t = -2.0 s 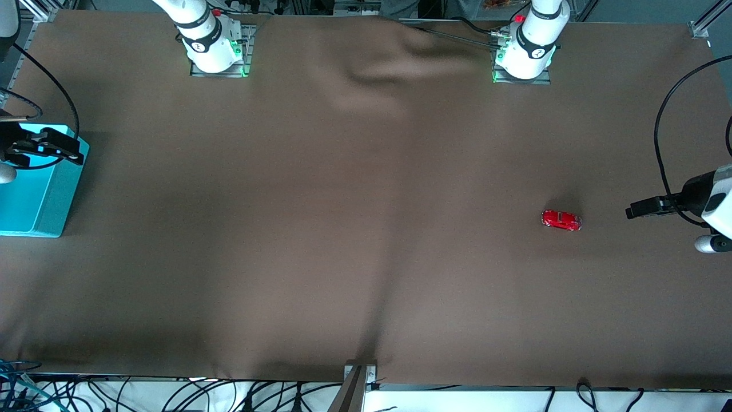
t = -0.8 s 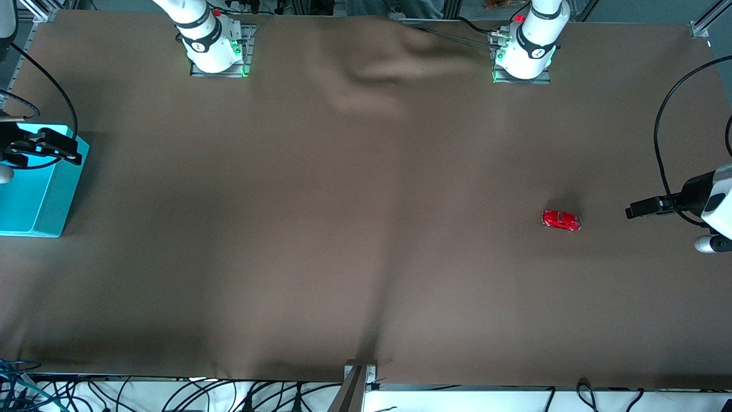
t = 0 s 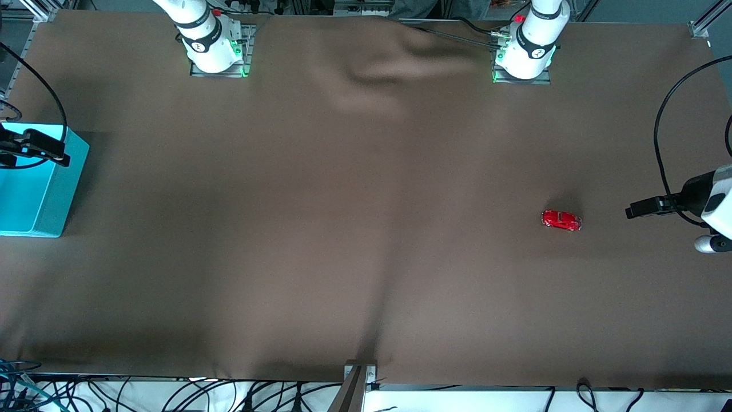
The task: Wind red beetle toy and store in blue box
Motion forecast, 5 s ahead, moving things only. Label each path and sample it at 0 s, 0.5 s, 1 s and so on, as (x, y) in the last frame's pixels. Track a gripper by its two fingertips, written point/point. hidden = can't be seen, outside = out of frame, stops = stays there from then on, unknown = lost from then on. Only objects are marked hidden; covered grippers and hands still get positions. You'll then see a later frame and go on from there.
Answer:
red beetle toy car: (562, 220) (562, 220) (562, 220) (562, 220) (562, 220) (562, 220) (562, 220) (562, 220) (560, 221) (556, 229) (515, 230)
right gripper: (627, 214)/(631, 206) (627, 214)/(631, 206) (629, 218)/(628, 212) (627, 233)/(617, 223) (619, 242)/(607, 232) (602, 244)/(591, 234) (587, 244)/(579, 234) (571, 241)/(567, 222) (563, 235)/(564, 217) (559, 237)/(562, 223) (519, 239)/(521, 223)

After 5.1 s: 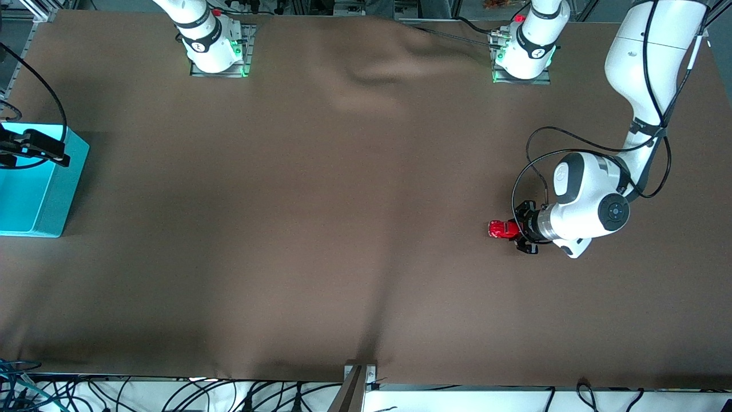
red beetle toy car: (507, 230) (507, 230) (527, 233) (543, 233) (553, 233) (561, 234) (570, 235) (546, 231) (459, 216) (307, 191) (181, 176)
right gripper: (510, 239)/(512, 223) (510, 239)/(512, 223) (531, 241)/(534, 226) (547, 242)/(549, 227) (557, 243)/(559, 227) (564, 244)/(567, 228) (573, 245)/(576, 228) (579, 250)/(580, 229) (585, 260)/(584, 231) (597, 270)/(600, 240) (605, 271)/(616, 247)

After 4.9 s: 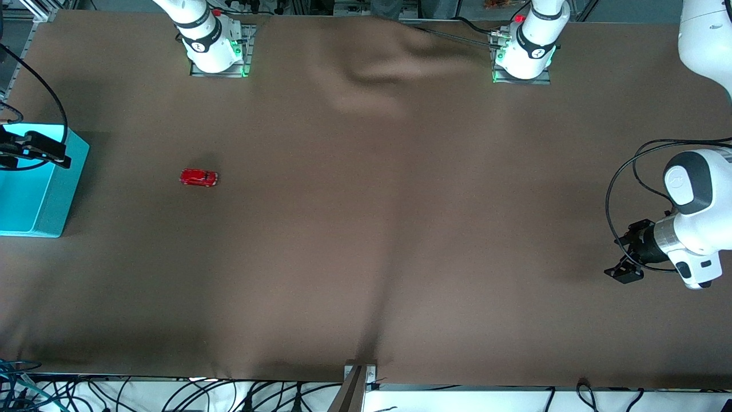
red beetle toy car: (199, 177) (126, 170) (103, 168) stops
left gripper: (71, 164)/(66, 149) (71, 164)/(66, 149) (71, 164)/(66, 149) (70, 165)/(66, 150) (69, 167)/(65, 152) (67, 172)/(62, 156) (65, 174)/(61, 160) (67, 177)/(63, 165) (71, 185)/(67, 177) (79, 196)/(75, 190) (84, 203)/(80, 197)
right gripper: (605, 272)/(615, 243) (609, 267)/(619, 257) (623, 256)/(627, 250) (639, 229)/(644, 221) (647, 203)/(653, 192) (644, 184)/(651, 172) (644, 167)/(653, 153) (652, 157)/(661, 141) (666, 147)/(675, 127) (668, 148)/(677, 129) (661, 147)/(669, 128)

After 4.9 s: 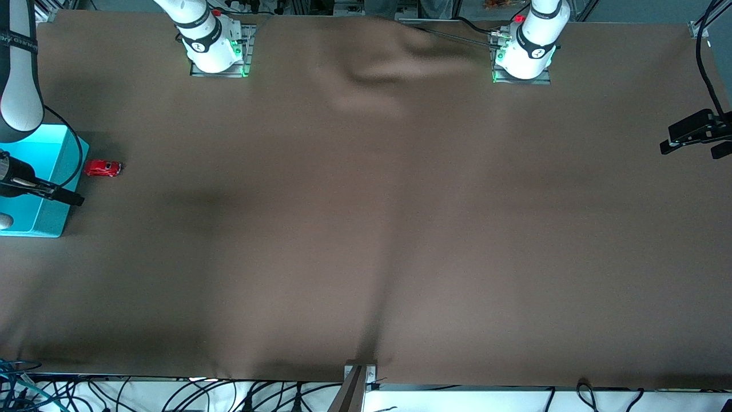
left gripper: (84, 203)/(79, 197) (87, 204)/(82, 198) (78, 196)/(81, 191) (78, 190)/(86, 184) (79, 188)/(90, 182) (70, 179)/(84, 173) (75, 179)/(88, 172) (80, 179)/(92, 171) (86, 179)/(97, 170) (93, 179)/(102, 167) (97, 177)/(105, 165)

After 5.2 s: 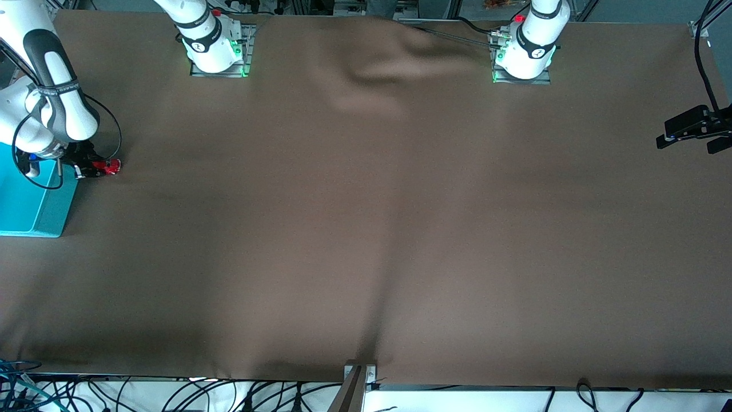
red beetle toy car: (103, 166) (110, 172) (111, 177) (103, 179) (82, 177) (54, 169) (16, 149) (6, 142) (5, 152) (8, 154) (9, 159)
left gripper: (98, 175)/(105, 164) (105, 183)/(111, 169) (106, 187)/(112, 174) (101, 186)/(105, 177) (87, 181)/(85, 174) (63, 168)/(55, 164) (26, 144)/(16, 141) (16, 136)/(6, 134) (11, 145)/(2, 143) (17, 150)/(7, 146) (19, 154)/(8, 151)

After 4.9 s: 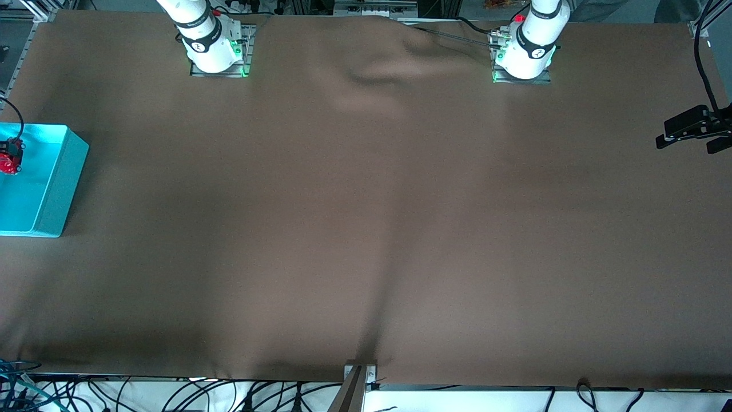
red beetle toy car: (8, 158) (13, 162) (25, 168) stops
left gripper: (18, 153)/(8, 150) (21, 157)/(10, 153) (27, 161)/(17, 156) (23, 159)/(14, 155) (14, 156)/(6, 152) (9, 149)/(2, 145) outside outside outside (43, 84)/(35, 70) (88, 93)/(85, 78)

